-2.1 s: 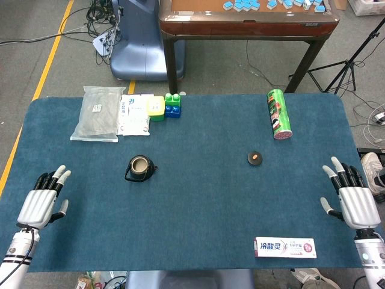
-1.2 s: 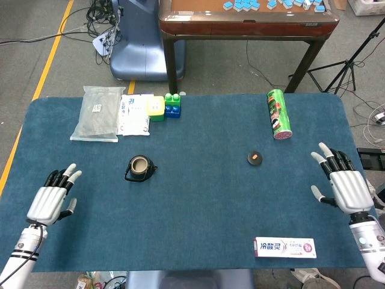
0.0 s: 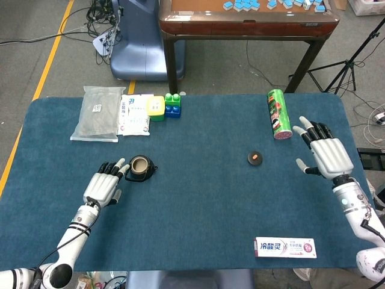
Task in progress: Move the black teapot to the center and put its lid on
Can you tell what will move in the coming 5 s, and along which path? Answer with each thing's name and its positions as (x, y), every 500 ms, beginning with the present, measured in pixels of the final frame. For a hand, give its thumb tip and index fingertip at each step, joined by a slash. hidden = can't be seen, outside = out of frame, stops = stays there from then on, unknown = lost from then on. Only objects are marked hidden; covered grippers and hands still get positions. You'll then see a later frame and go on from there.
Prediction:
black teapot: (141, 169) (141, 169) (141, 169) (141, 169) (141, 169) (141, 169) (141, 168) (144, 170) (153, 174) (162, 179) (171, 183)
left robot hand: (119, 190)/(128, 166) (131, 191)/(139, 174) (134, 188)/(141, 174) (134, 189)/(141, 175) (137, 188)/(142, 175) (141, 184)/(142, 174) (139, 181)/(140, 170) (145, 178)/(148, 166) (157, 174)/(160, 162) (163, 171)/(167, 160) (171, 171)/(175, 160)
right robot hand: (298, 160)/(294, 128) (301, 158)/(298, 125) (303, 158)/(300, 126) (304, 160)/(301, 127) (305, 162)/(301, 129) (304, 163)/(300, 130) (304, 163)/(300, 130) (305, 163)/(301, 131) (308, 163)/(304, 131) (310, 163)/(306, 132) (312, 162)/(309, 131)

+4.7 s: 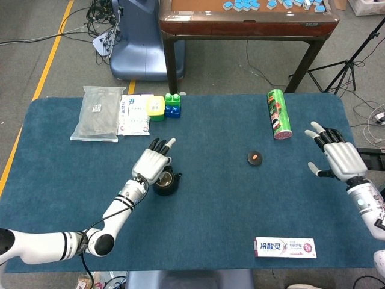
black teapot: (166, 181) (174, 184) (180, 180) (187, 176) (198, 177) (209, 180) (211, 183) (207, 183) (199, 191) (193, 194) (191, 197)
left robot hand: (165, 171)/(170, 160) (174, 172)/(179, 161) (183, 170)/(188, 159) (192, 168)/(197, 157) (205, 169)/(209, 158) (217, 171)/(221, 160) (218, 174)/(222, 164) (213, 179)/(216, 168) (201, 185)/(203, 173) (191, 195)/(192, 184) (183, 202)/(186, 189)
right robot hand: (310, 163)/(306, 132) (313, 162)/(310, 131) (314, 162)/(312, 130) (317, 161)/(314, 130) (323, 161)/(321, 130) (326, 161)/(326, 130) (325, 161)/(324, 131) (325, 161)/(324, 131) (321, 160)/(319, 129) (316, 160)/(314, 128) (319, 165)/(317, 132)

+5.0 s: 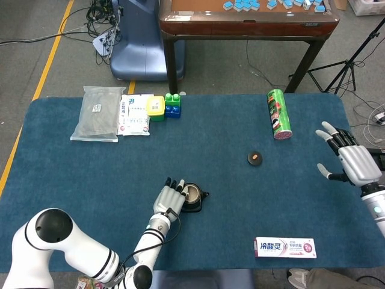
left robot hand: (183, 202)/(186, 189) (180, 199)/(186, 182) (155, 180)/(167, 149) (99, 173)/(103, 142) (63, 178)/(63, 147) (51, 182)/(48, 153) (50, 181)/(47, 153) (52, 179)/(48, 152) (50, 180)/(47, 152) (49, 181)/(46, 153) (48, 182)/(44, 155)
right robot hand: (319, 165)/(317, 132) (319, 166)/(318, 132) (315, 170)/(311, 136) (309, 173)/(302, 140) (304, 172)/(297, 140) (296, 169)/(289, 139) (286, 168)/(277, 139) (276, 168)/(267, 141) (266, 168)/(256, 144) (261, 169)/(252, 146) (259, 168)/(250, 147)

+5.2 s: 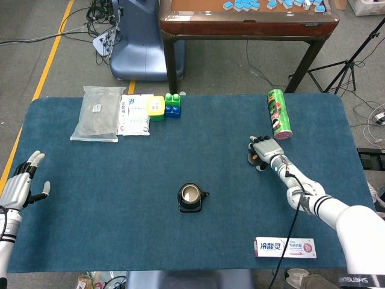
round black lid with orange knob: (255, 158) (255, 158) (257, 160) (257, 161) (257, 161) (257, 161) (258, 161) (258, 161) (254, 159) (243, 163) (227, 173)
left robot hand: (48, 182)/(43, 155) (48, 182)/(43, 155) (49, 183)/(45, 156) (50, 184)/(46, 157) (51, 185)/(47, 158) (52, 187)/(48, 159) (51, 187)/(47, 160) (52, 187)/(48, 160) (51, 186)/(48, 159) (52, 187)/(48, 159) (47, 190)/(42, 163)
right robot hand: (257, 167)/(250, 148) (257, 166)/(250, 149) (259, 167)/(252, 151) (261, 169)/(252, 151) (262, 171)/(252, 149) (262, 171)/(252, 151) (261, 169)/(253, 152) (262, 169)/(254, 152) (258, 167)/(249, 151) (247, 171)/(238, 154) (232, 180)/(221, 163)

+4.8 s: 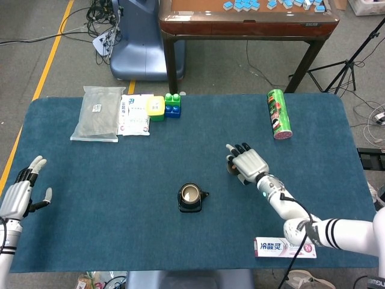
round black lid with orange knob: (234, 168) (216, 180) (201, 189) (194, 190) (192, 191) stops
left robot hand: (50, 188)/(45, 161) (42, 193)/(36, 165) (36, 197)/(30, 169) (34, 198)/(27, 170) (32, 199)/(26, 171) (31, 200)/(24, 172) (30, 200)/(23, 172) (32, 199)/(26, 172) (37, 198)/(31, 171) stops
right robot hand: (239, 176)/(229, 158) (221, 187)/(211, 171) (206, 195)/(195, 179) (199, 197)/(187, 181) (197, 198)/(185, 182) (196, 198)/(184, 182) (197, 199)/(183, 180) (201, 198)/(183, 176) (210, 201)/(192, 180) (213, 205)/(196, 185) (214, 208)/(197, 188)

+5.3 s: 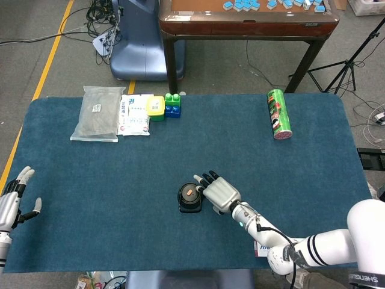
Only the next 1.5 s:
left robot hand: (39, 199)/(33, 172) (42, 195)/(39, 167) (56, 182)/(56, 153) (66, 185)/(69, 155)
right robot hand: (214, 208)/(197, 188) (225, 191)/(209, 168) (268, 181)/(257, 153) (300, 198)/(294, 167)

